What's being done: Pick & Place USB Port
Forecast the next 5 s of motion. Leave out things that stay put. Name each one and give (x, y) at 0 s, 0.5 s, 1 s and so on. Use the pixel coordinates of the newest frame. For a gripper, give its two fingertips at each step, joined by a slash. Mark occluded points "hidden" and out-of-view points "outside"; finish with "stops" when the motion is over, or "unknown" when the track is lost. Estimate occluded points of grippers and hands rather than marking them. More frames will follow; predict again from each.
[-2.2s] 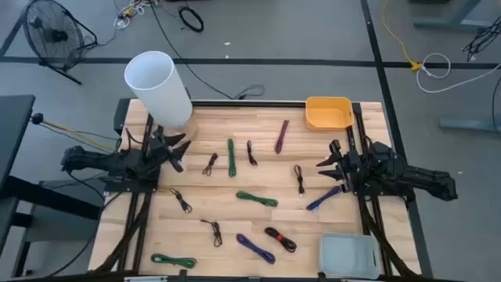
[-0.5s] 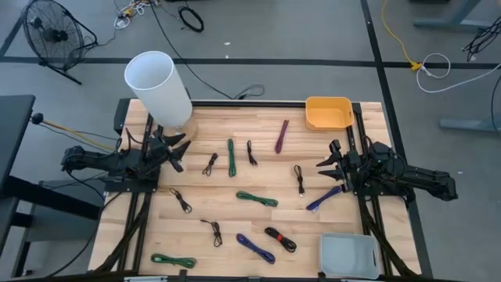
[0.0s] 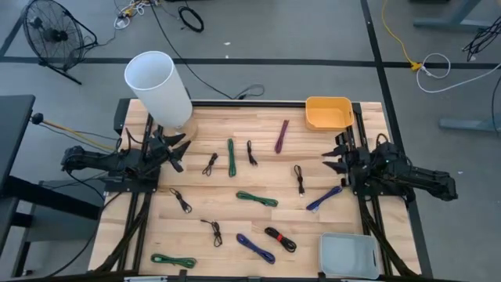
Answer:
maroon coiled cable: (282, 136) (282, 136) (282, 136) (282, 136) (282, 136) (282, 136) (283, 136) (284, 134) (296, 121) (318, 105) (324, 103)
robot's right gripper: (323, 161)/(322, 155) (334, 157)/(333, 150) (321, 136)/(322, 131) (294, 127)/(298, 123) (278, 135)/(284, 128) (280, 134)/(289, 130) (278, 136)/(287, 133) (284, 136)/(284, 136) (292, 123)/(292, 122) (324, 101)/(324, 101) (332, 99)/(332, 99)

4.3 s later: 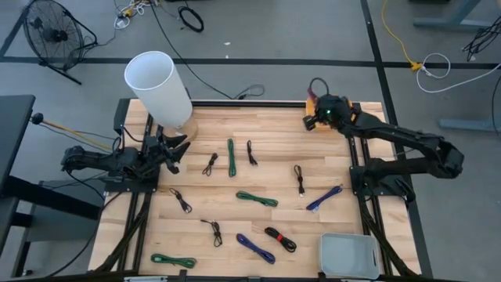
maroon coiled cable: (316, 105) (321, 104) (327, 103) (332, 102) hidden hidden hidden (327, 118) stops
robot's right gripper: (316, 106)/(316, 106) (331, 99)/(331, 98) (335, 98)/(335, 98) (336, 101)/(337, 101) (332, 102)/(339, 97) (325, 105)/(333, 98) (296, 137)/(301, 130) (306, 175)/(311, 168) (318, 198)/(320, 190) (322, 203)/(324, 195) (322, 203)/(324, 195)

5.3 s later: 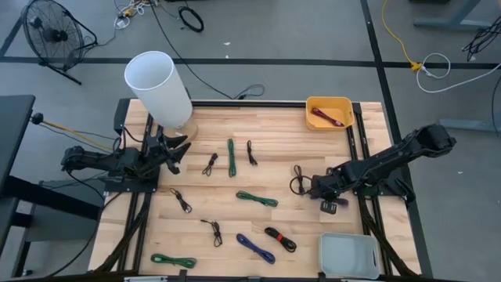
blue coiled cable: (329, 199) (330, 190) hidden hidden hidden hidden (326, 110) hidden hidden (326, 110) (326, 110)
robot's right gripper: (324, 200)/(325, 198) (322, 188)/(322, 187) (318, 148)/(318, 147) (327, 121)/(327, 121) (328, 102)/(328, 102) (329, 99)/(330, 98) (329, 101)/(331, 96) (320, 113)/(323, 106) (300, 151)/(302, 144) (298, 176)/(301, 169) (299, 186)/(304, 179)

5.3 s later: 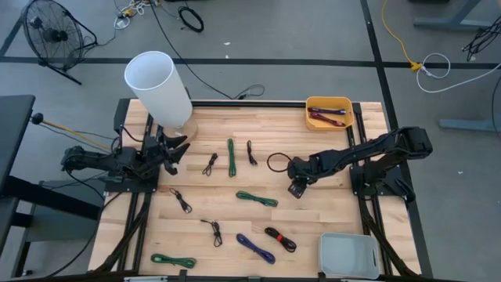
thin black USB cable: hidden (297, 178) (310, 194) (325, 215) (339, 234) (348, 243) (352, 246) (347, 246) (337, 248) stops
robot's right gripper: (295, 185)/(300, 179) (300, 183)/(301, 181) (303, 191)/(303, 191) (326, 216)/(326, 216) (347, 241)/(347, 241) (358, 252)/(358, 252) (359, 255)/(360, 253) (359, 253)/(360, 250) (339, 240)/(341, 238) (298, 239)/(299, 235) (288, 245)/(289, 236)

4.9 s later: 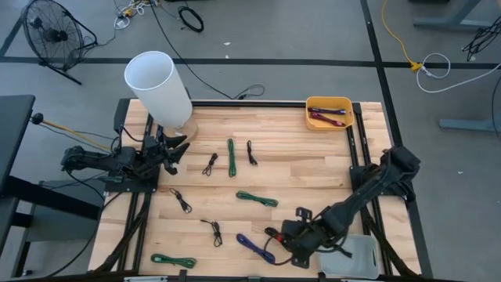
black cable with red strap: (280, 239) (280, 239) (280, 239) hidden hidden (324, 241) (341, 240) (355, 243) (353, 247) stops
robot's right gripper: (289, 246)/(290, 237) (284, 245)/(286, 235) (282, 243)/(284, 233) (281, 241)/(282, 232) (289, 239)/(289, 239) (310, 236)/(310, 236) (348, 247)/(348, 247) (361, 248)/(362, 248) (359, 250)/(361, 245) (357, 249)/(359, 244) (340, 237)/(342, 232)

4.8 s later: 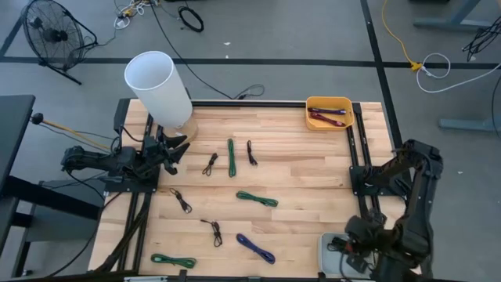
short black USB cable: (210, 164) (210, 164) (210, 164) (210, 164) (210, 164) (215, 163) (234, 162) (238, 162) stops
robot's left gripper: (188, 137)/(190, 144) (190, 141)/(191, 148) (203, 144)/(208, 151) (207, 155)/(212, 161) (209, 161)/(214, 167) (213, 163)/(214, 165) (239, 163)/(239, 164) (242, 164)/(242, 166) (242, 163)/(242, 165) (242, 164)/(242, 166) (243, 158)/(242, 163)
robot's right gripper: (348, 239)/(350, 234) (336, 234)/(338, 229) (331, 230)/(333, 225) (328, 228)/(330, 222) (327, 228)/(329, 223) (324, 226)/(326, 220) (301, 198)/(304, 193) (280, 164)/(284, 159) (250, 162)/(252, 156) (239, 162)/(241, 156) (240, 157)/(240, 157)

